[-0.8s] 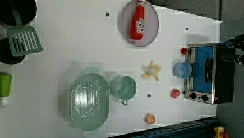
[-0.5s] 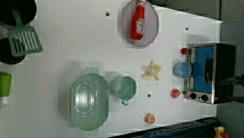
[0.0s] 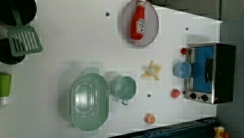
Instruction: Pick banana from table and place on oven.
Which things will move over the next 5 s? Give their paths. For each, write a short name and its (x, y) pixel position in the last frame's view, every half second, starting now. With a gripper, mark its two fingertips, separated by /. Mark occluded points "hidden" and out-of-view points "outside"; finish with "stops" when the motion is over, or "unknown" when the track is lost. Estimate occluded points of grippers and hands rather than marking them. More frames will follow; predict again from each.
peeled toy banana: (152, 71) (152, 71) (152, 71) (151, 71) (152, 70) (154, 70) (171, 70) (220, 64) (233, 68) (236, 75) (232, 79)
black robot gripper: outside (178, 68)/(188, 82) (169, 68)/(178, 80) (155, 71)/(164, 82) (148, 70)/(156, 79) (149, 72)/(153, 76) (165, 73)/(169, 76) (216, 67)/(220, 71) (231, 70)/(235, 74) (235, 75)/(239, 79) (234, 73)/(239, 80)

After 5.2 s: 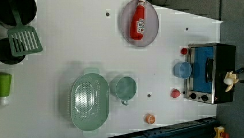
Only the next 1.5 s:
black robot gripper: (233, 72)/(239, 81) (241, 69)/(243, 80) outside (236, 52)/(239, 73)

